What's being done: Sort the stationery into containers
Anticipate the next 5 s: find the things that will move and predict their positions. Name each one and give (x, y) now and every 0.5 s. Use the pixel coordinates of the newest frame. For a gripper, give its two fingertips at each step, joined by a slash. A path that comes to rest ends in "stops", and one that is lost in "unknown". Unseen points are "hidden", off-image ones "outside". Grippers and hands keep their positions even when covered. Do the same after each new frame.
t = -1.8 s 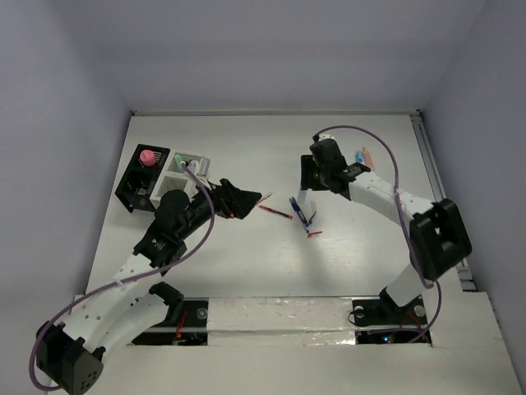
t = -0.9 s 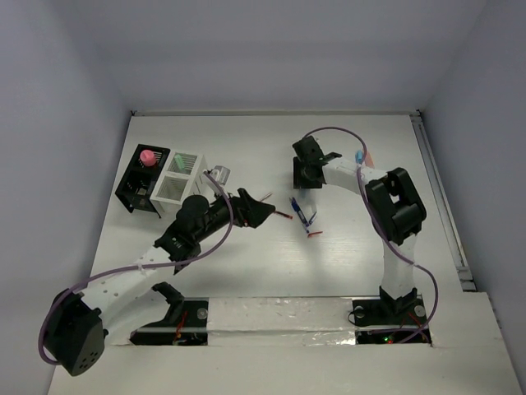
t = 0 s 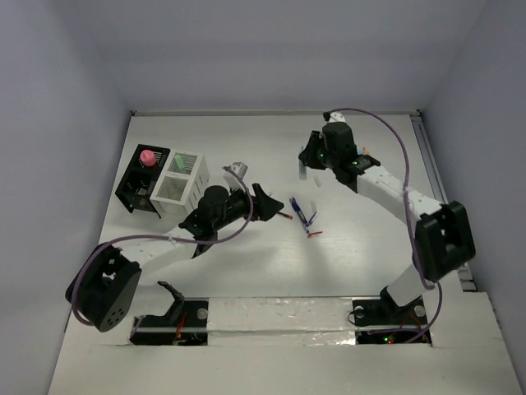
blue highlighter: (302, 164) (289, 183) (285, 182) (282, 182) (275, 187) (273, 192) (275, 193) (276, 194) (277, 195) (281, 199) (283, 204)
blue highlighter cap: (359, 156) (359, 156) (359, 156) (359, 156) hidden (359, 156) (359, 156) (359, 156) (352, 157) (317, 162) (286, 166)
robot's left gripper: (267, 201)/(282, 204) (283, 192)/(292, 194) (289, 192)/(294, 193) (289, 194)/(291, 194) (277, 198)/(279, 198) (279, 204)/(281, 205) (280, 204)/(282, 205) (280, 204)/(282, 205) (281, 205)/(283, 206) (289, 207)/(290, 208) (291, 216)/(291, 217)
robot's right gripper: (300, 156)/(305, 157) (288, 177)/(292, 177) (281, 178)/(285, 178) (280, 178)/(291, 179) (335, 161)/(345, 165) (355, 151)/(365, 153) (358, 158)/(369, 158) (358, 155)/(367, 155) (360, 154)/(364, 154) (328, 138)/(331, 138) (286, 160)/(286, 160)

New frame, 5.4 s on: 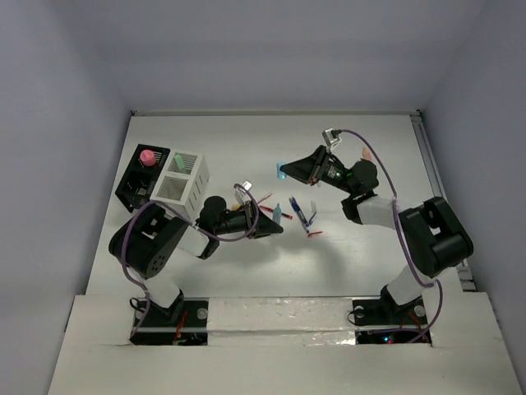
blue highlighter: (276, 218) (278, 209) (280, 207) (279, 207) (278, 206) (276, 204) (274, 205) (274, 205) (278, 207) (269, 207) (258, 205)
blue highlighter cap: (281, 170) (280, 179) (278, 178) (277, 177) (277, 181) (276, 185) (272, 186) (274, 187) (282, 188) (270, 188) (254, 186)
robot's left gripper: (282, 229)/(283, 229) (284, 213)/(285, 214) (287, 217)/(287, 218) (286, 217)/(287, 218) (284, 214)/(285, 215) (283, 213)/(283, 214) (280, 213)/(281, 214) (281, 212)/(282, 214) (284, 214)/(284, 216) (285, 217)/(285, 218) (272, 205)/(273, 207)
robot's right gripper: (281, 166)/(280, 166) (278, 177)/(278, 177) (277, 170)/(277, 171) (278, 172)/(277, 172) (277, 176)/(277, 176) (274, 183)/(274, 183) (271, 184)/(270, 183) (272, 186)/(271, 185) (279, 190)/(279, 187) (280, 192)/(280, 190) (258, 181)/(258, 178)

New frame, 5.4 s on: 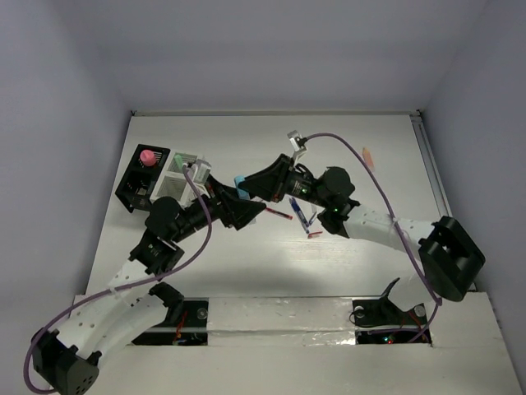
blue highlighter: (248, 203) (222, 164) (197, 144) (187, 147) (187, 158) (187, 169) hidden hidden hidden hidden hidden
blue highlighter cap: (241, 184) (218, 146) (194, 127) (185, 134) (186, 150) (187, 165) hidden hidden hidden hidden hidden
orange highlighter: (368, 160) (368, 160) (368, 160) (368, 160) (368, 160) (368, 160) (368, 160) (368, 160) (348, 161) (329, 163) (289, 171)
robot's left gripper: (255, 193)/(264, 203) (207, 190)/(232, 201) (164, 177)/(197, 183) (167, 176)/(200, 182) (167, 176)/(201, 182) (183, 175)/(215, 181) (214, 178)/(240, 187) (209, 176)/(236, 184) (209, 176)/(235, 185) (224, 181)/(243, 190) (224, 184)/(241, 189)
robot's right gripper: (239, 181)/(240, 179) (222, 133)/(222, 132) (185, 120)/(187, 118) (182, 131)/(184, 130) (177, 146)/(188, 140) (235, 152)/(240, 149) (363, 149)/(381, 155) (364, 150)/(379, 153) (364, 156)/(368, 156) (346, 157)/(351, 157) (246, 162)/(250, 161)

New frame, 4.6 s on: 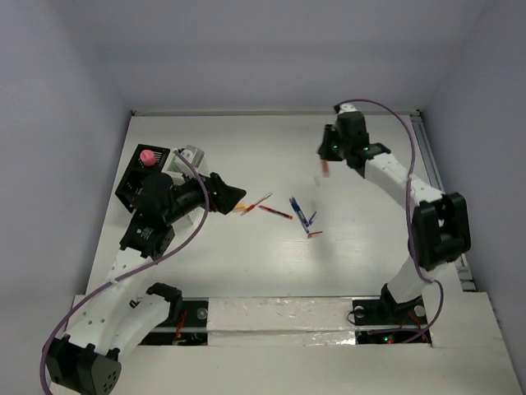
orange highlighter: (325, 163) (280, 172) (235, 182) (221, 178) (210, 172) (198, 168) (189, 170) (189, 170) (193, 170) (213, 171) (231, 182)
orange highlighter cap: (238, 207) (238, 207) (238, 207) (238, 207) (238, 207) (238, 207) (238, 207) hidden hidden (248, 157) (244, 151)
robot's left gripper: (225, 182)/(244, 190) (223, 184)/(240, 188) (228, 187)/(237, 189) (233, 189)/(235, 190) (219, 181)/(222, 182) (202, 175)/(204, 175) (194, 176)/(196, 176) (194, 176)/(196, 176) (195, 176)/(197, 176) (220, 178)/(222, 179) (236, 189)/(237, 190)
robot's right gripper: (319, 151)/(324, 151) (241, 162)/(245, 161) (227, 169)/(231, 168) (227, 170)/(232, 168) (261, 171)/(267, 162) (247, 204)/(252, 191) (238, 209)/(241, 195) (235, 210)/(238, 197) (232, 200)/(234, 195) (246, 154)/(250, 151) (239, 149)/(240, 145)

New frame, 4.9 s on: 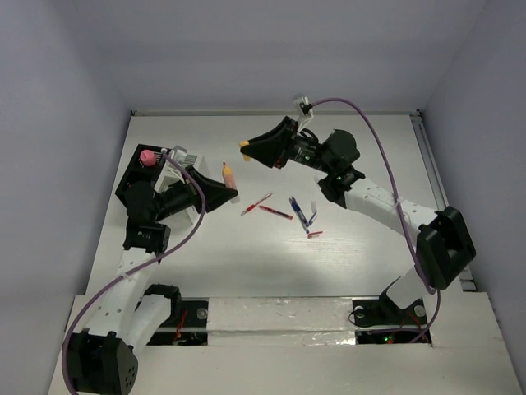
orange highlighter: (230, 182) (234, 185) (235, 187) (235, 188) (234, 187) (233, 187) (237, 188) (243, 193) (247, 195) (250, 194) (249, 189)
orange highlighter cap: (245, 151) (237, 151) (227, 157) (224, 160) (224, 163) (227, 166) (232, 169) (242, 174) (248, 175) (254, 174) (254, 170)
robot's left gripper: (235, 188)/(236, 189) (240, 192)/(240, 193) (241, 193)/(242, 194) (241, 194)/(242, 195) (240, 193)/(241, 195) (239, 193)/(240, 194) (243, 192)/(243, 194) (247, 198)/(248, 199) (251, 200)/(251, 201) (253, 199)/(253, 200) (251, 194)/(251, 195)
robot's right gripper: (241, 147)/(242, 143) (235, 147)/(233, 144) (223, 153)/(221, 150) (221, 156)/(219, 154) (221, 159)/(219, 158) (223, 162)/(221, 162) (228, 164)/(226, 163) (239, 173)/(237, 172) (245, 177)/(244, 176) (251, 178)/(250, 176) (253, 172)/(252, 169)

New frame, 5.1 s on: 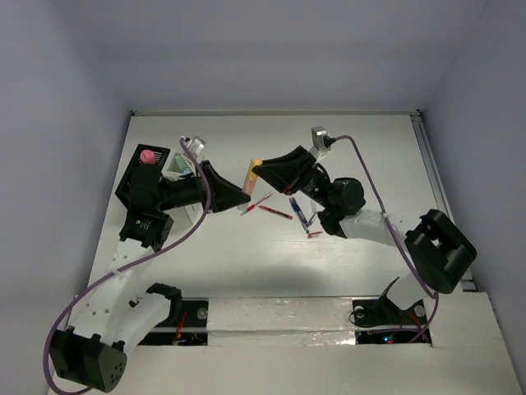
orange highlighter: (248, 188) (233, 163) (196, 143) (188, 149) hidden hidden hidden hidden (182, 167) stops
orange highlighter cap: (254, 170) (237, 143) (196, 126) (187, 134) hidden hidden hidden hidden (182, 165) stops
robot's left gripper: (249, 193)/(250, 194) (214, 185)/(234, 200) (180, 174)/(210, 182) (177, 175)/(207, 180) (178, 175)/(208, 180) (188, 176)/(217, 181) (205, 180)/(232, 186) (201, 179)/(228, 184) (198, 178)/(225, 183) stops
robot's right gripper: (252, 170)/(250, 167) (235, 140)/(234, 139) (193, 122)/(195, 121) (182, 134)/(185, 132) (181, 147)/(192, 139) (297, 145)/(297, 145) (294, 190)/(300, 188) (266, 206)/(272, 200) (253, 208)/(260, 192) (251, 214)/(255, 199) (250, 203)/(250, 201)

